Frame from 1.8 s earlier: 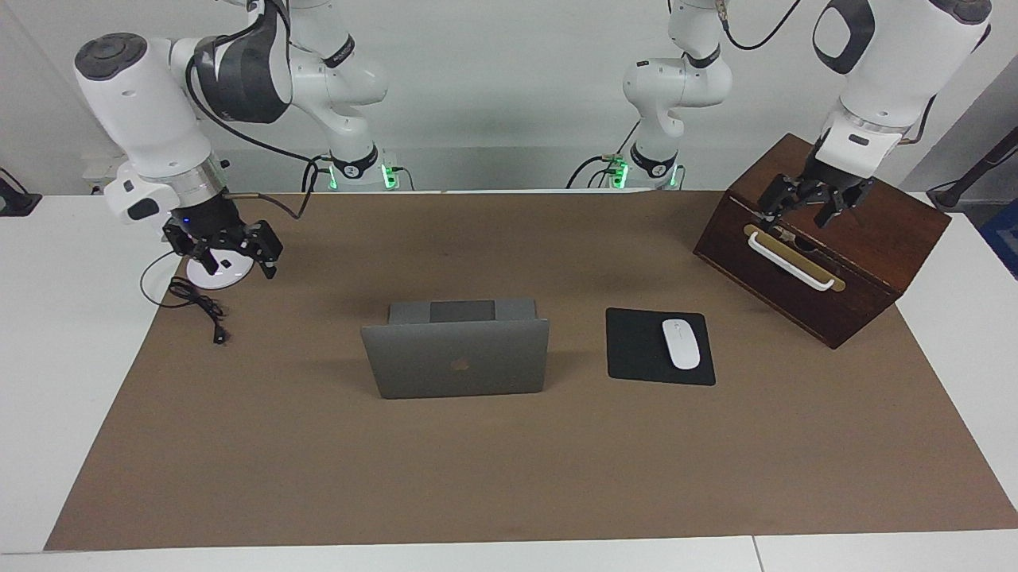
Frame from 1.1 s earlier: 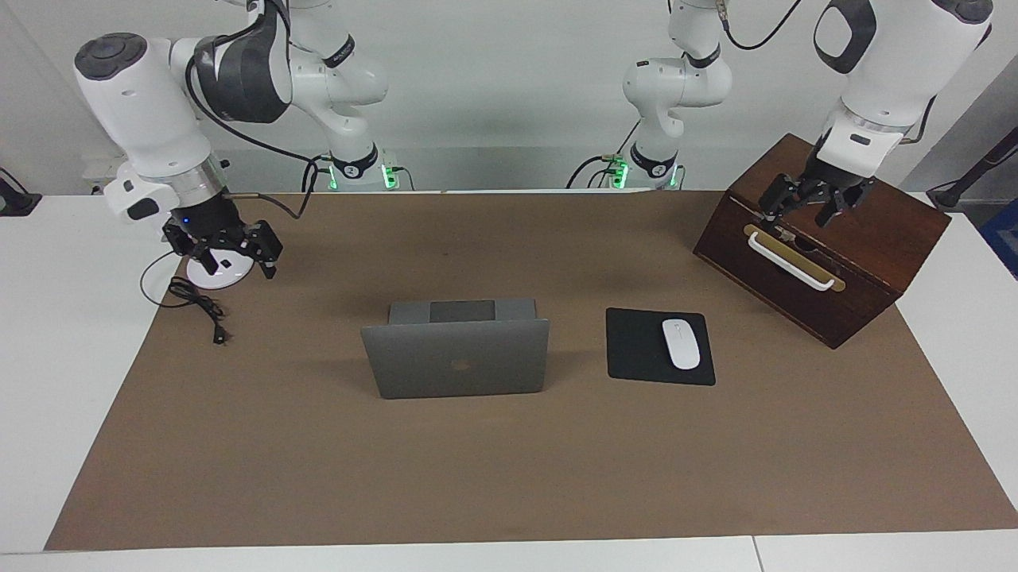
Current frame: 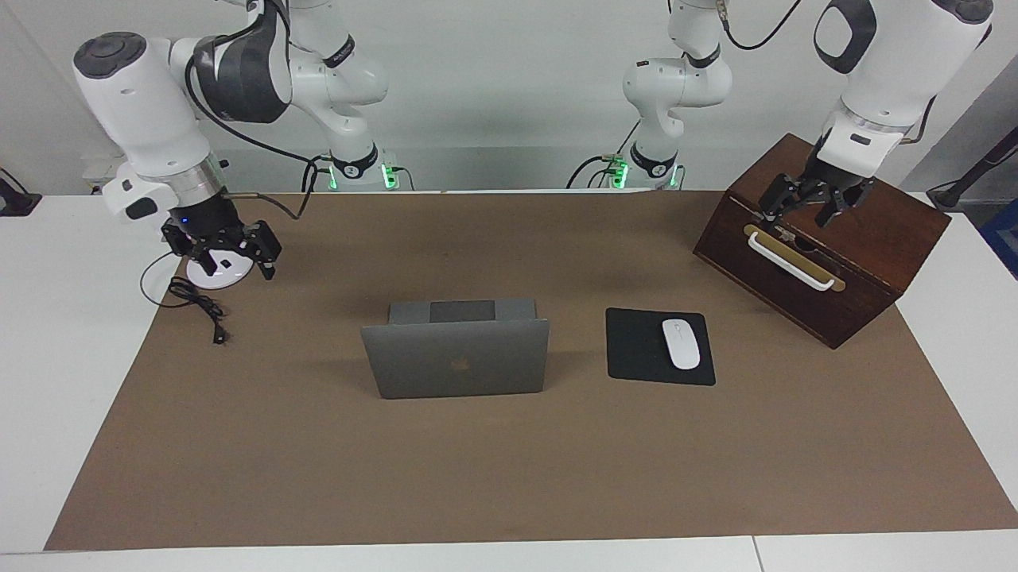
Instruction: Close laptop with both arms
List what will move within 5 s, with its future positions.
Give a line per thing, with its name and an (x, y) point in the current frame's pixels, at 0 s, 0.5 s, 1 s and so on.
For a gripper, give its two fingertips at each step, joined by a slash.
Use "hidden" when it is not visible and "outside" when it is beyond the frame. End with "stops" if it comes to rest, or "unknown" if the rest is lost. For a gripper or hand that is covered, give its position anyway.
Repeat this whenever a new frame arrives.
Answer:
robot's left gripper: (770, 227)/(819, 222) (770, 227)/(819, 222) (777, 228)/(811, 225) (797, 230)/(797, 230) (803, 236)/(804, 236) (806, 245)/(807, 245) (789, 273)/(790, 273) (730, 290)/(731, 290) (667, 304)/(667, 304) (622, 303)/(623, 303) (584, 307)/(585, 307)
robot's right gripper: (215, 273)/(268, 277) (214, 273)/(268, 277) (212, 273)/(266, 277) (211, 273)/(265, 277) (218, 279)/(253, 281) (231, 283)/(232, 283) (221, 290)/(222, 290) (232, 293)/(233, 293) (300, 292)/(300, 292) (395, 269)/(396, 269) (419, 265)/(419, 265)

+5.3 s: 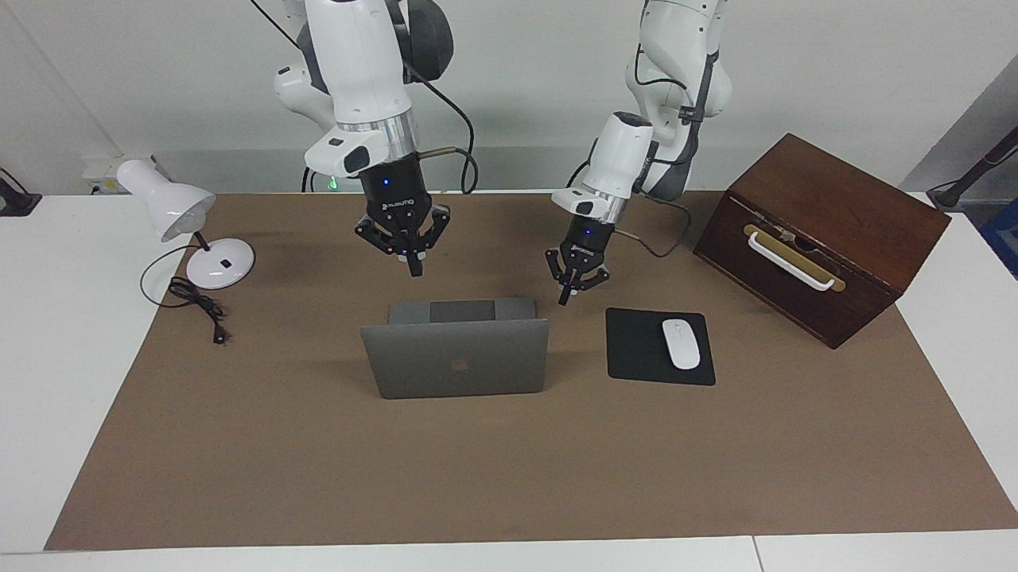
robot's left gripper: (564, 305)/(565, 305) (543, 312)/(543, 312) (529, 315)/(530, 316) stops
robot's right gripper: (416, 274)/(416, 274) (415, 301)/(416, 301) (411, 320)/(412, 320) (423, 340)/(423, 340) (466, 339)/(466, 339) (450, 367)/(450, 367) (454, 377)/(454, 377) (453, 375)/(454, 375) (452, 367)/(453, 367) (454, 356)/(455, 356) (452, 340)/(453, 340)

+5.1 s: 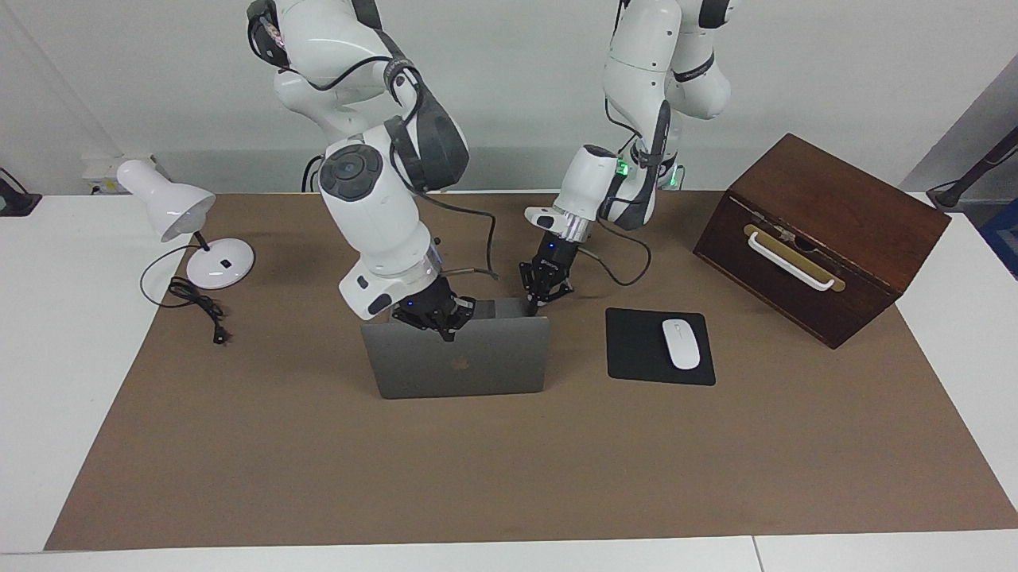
robot's right gripper: (449, 338)/(450, 338) (452, 329)/(452, 329) (456, 327)/(457, 327) (460, 324)/(461, 324) (461, 322)/(461, 322) (460, 326)/(460, 326) (459, 329)/(460, 329) stops

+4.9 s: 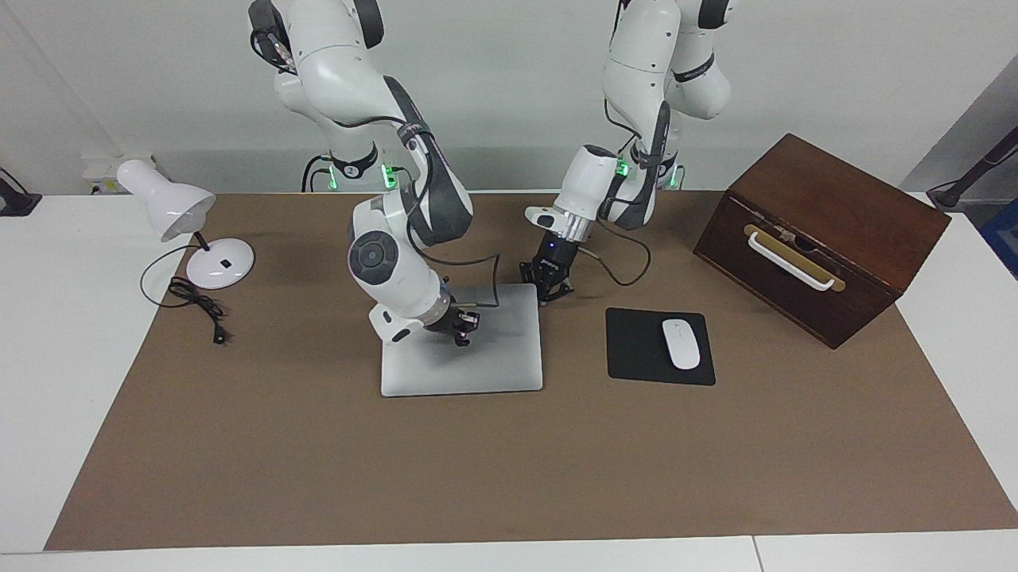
robot's left gripper: (531, 315)/(531, 315) (531, 315)/(531, 315) (531, 315)/(531, 315) (531, 314)/(531, 315) (531, 315)/(531, 315) (532, 314)/(532, 314) (534, 310)/(534, 310) (540, 298)/(540, 298) (549, 275)/(550, 275) (584, 259)/(584, 259) (653, 240)/(654, 240)
robot's right gripper: (461, 334)/(461, 334) (461, 334)/(461, 334) (461, 334)/(461, 334) (459, 330)/(460, 330) (449, 327)/(449, 327) (388, 322)/(388, 322) (317, 293)/(321, 293) (237, 276)/(289, 273) (207, 245)/(269, 242) (180, 223)/(240, 224) (194, 227)/(252, 228)

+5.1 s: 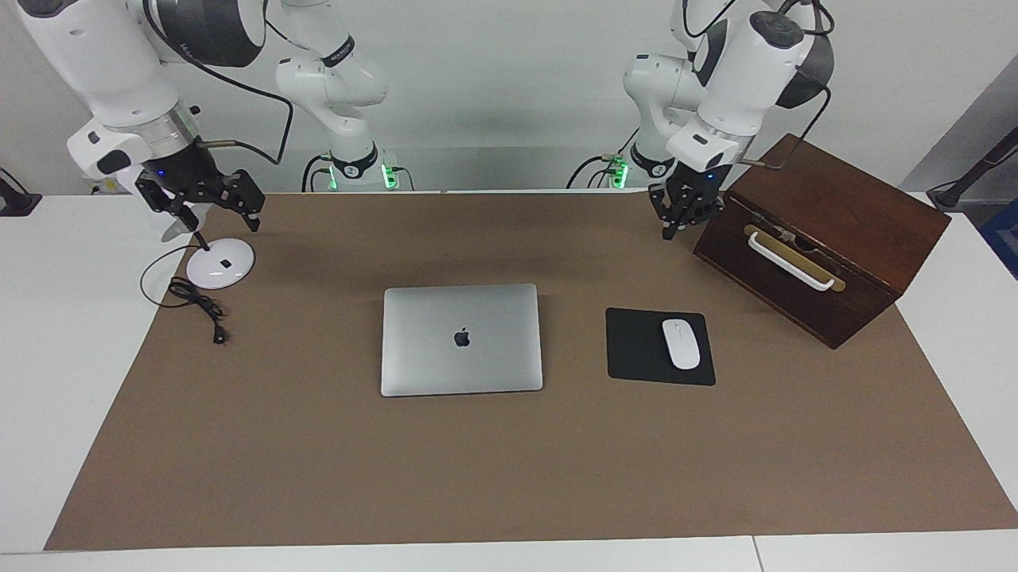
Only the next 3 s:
robot's left gripper: (668, 236)/(669, 236) (741, 218)/(774, 219) (785, 223)/(831, 219) (794, 224)/(840, 218) (810, 222)/(860, 213) (790, 218)/(839, 211) (780, 218)/(829, 212)

